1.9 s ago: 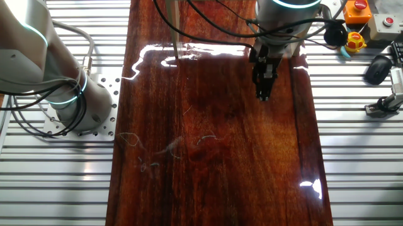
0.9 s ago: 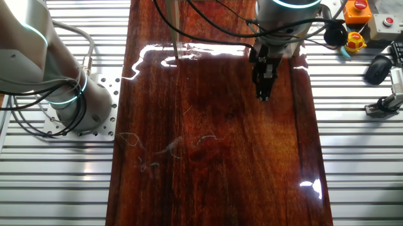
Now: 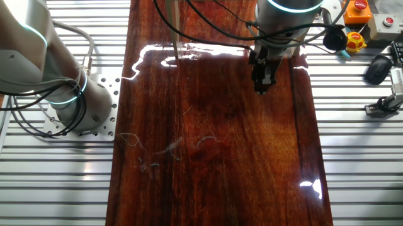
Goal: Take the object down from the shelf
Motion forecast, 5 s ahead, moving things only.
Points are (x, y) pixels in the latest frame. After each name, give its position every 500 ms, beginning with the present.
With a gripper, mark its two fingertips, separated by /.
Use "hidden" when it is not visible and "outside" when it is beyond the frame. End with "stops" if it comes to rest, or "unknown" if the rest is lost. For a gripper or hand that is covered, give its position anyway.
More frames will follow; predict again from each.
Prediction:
gripper: (256, 73)/(257, 93) (256, 81)/(256, 85) (256, 83)/(256, 83) (256, 83)/(256, 83) (256, 83)/(256, 83) (256, 83)/(256, 83) (256, 83)/(256, 83) (257, 73)/(257, 73) (257, 62)/(257, 62) stops

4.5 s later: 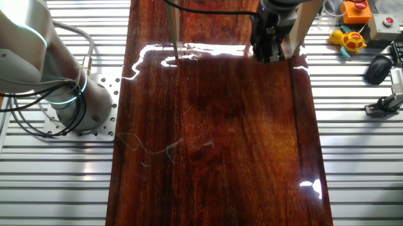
gripper: (256, 62)/(256, 62) (257, 60)/(257, 60) (254, 33)/(254, 33) (254, 32)/(254, 32) (253, 33)/(253, 33) (248, 20)/(248, 20) outside outside outside outside outside

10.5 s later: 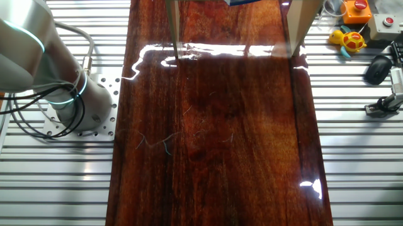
blue tissue pack: (244, 0) (244, 0) (251, 21) (253, 29) (260, 51) (261, 59) (262, 61) (262, 85) (260, 90) (256, 96) (252, 106)
gripper: outside outside (255, 15)/(255, 15) (256, 21)/(256, 21) (264, 47)/(264, 47) (265, 52)/(265, 52) (267, 53)/(267, 53) (267, 81)/(267, 81) (264, 85)/(264, 85) (258, 93)/(258, 93) (251, 101)/(251, 101)

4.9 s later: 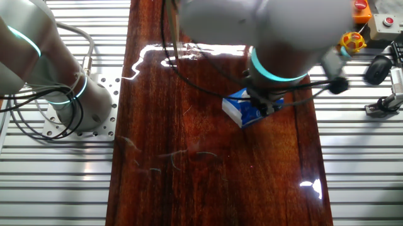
gripper: (252, 102)/(252, 102) (252, 102)/(252, 102) (252, 103)/(252, 103) (254, 106)/(254, 106) (252, 108)/(252, 108) (252, 109)/(252, 109) (251, 107)/(253, 110) (250, 98)/(256, 110) (252, 102)/(257, 115) (255, 109)/(255, 109) (254, 122)/(254, 122)

